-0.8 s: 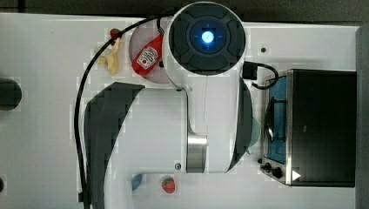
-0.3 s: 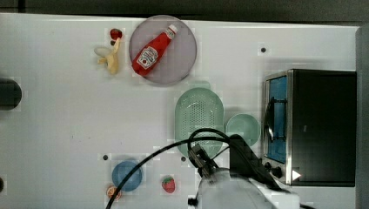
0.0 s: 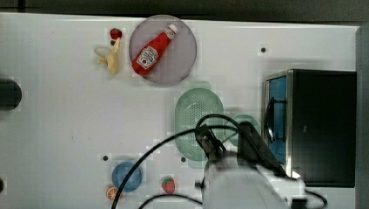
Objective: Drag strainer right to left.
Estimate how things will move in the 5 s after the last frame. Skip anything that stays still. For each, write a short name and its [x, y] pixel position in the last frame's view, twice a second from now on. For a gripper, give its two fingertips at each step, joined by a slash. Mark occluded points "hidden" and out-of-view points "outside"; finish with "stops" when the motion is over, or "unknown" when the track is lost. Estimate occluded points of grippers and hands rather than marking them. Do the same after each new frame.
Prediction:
green oval strainer: [199, 124] [199, 124] [199, 123] [198, 122] [193, 121] [173, 118] [160, 118] [148, 117] [131, 120] [110, 121] [95, 120]
gripper: [232, 170]/[208, 136] [200, 153]/[188, 127] [191, 139]/[186, 115] [187, 135]/[184, 112] [180, 136]/[178, 114] [159, 136]/[156, 114] [150, 135]/[149, 113] [135, 133]/[135, 110] [118, 133]/[117, 111] [95, 136]/[96, 113] [77, 132]/[78, 110]

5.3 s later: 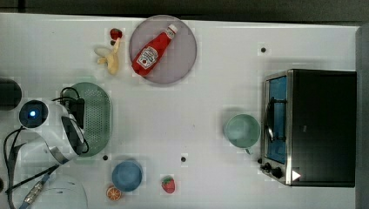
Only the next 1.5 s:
green oval strainer: [88, 119] [77, 120] [74, 121] [73, 121]
gripper: [74, 134]/[75, 111] [67, 134]/[69, 111] [63, 138]/[65, 114] [74, 133]/[71, 107]

